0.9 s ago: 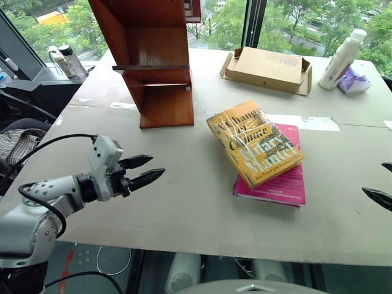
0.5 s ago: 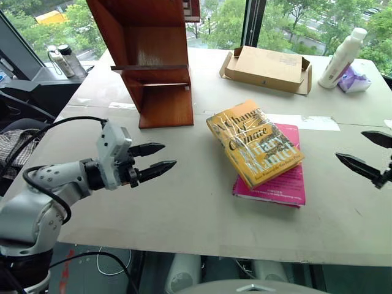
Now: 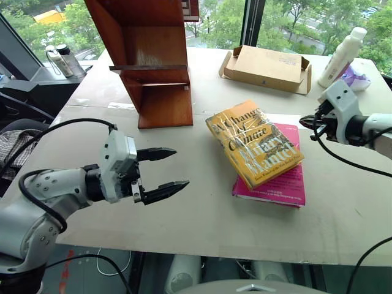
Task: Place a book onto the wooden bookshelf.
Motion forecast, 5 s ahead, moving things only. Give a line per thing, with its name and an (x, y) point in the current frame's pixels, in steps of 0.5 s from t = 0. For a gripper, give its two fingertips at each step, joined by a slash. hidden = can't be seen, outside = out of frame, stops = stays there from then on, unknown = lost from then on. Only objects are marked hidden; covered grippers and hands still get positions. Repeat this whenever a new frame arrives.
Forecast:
yellow hardcover book: (254, 143) (249, 143) (249, 143) (249, 143) (247, 136) (243, 115) (237, 69) (199, 22) (153, 56) (156, 58) (159, 59)
left gripper: (177, 151)/(189, 182) (167, 154)/(184, 179) (196, 153)/(198, 163) (225, 146)/(220, 155) (234, 136)/(230, 147) (230, 120)/(227, 127) (223, 82)/(220, 88) (191, 16)/(189, 32) (162, 43)/(165, 62) (171, 52)/(187, 80) (188, 80)/(213, 110)
right gripper: (299, 121)/(303, 124) (275, 132)/(281, 142) (318, 140)/(310, 167) (343, 150)/(328, 183) (346, 145)/(330, 178) (346, 122)/(330, 153) (367, 83)/(352, 108) (355, 65)/(342, 88) (346, 59)/(335, 87) (344, 56)/(334, 84) (345, 60)/(333, 89)

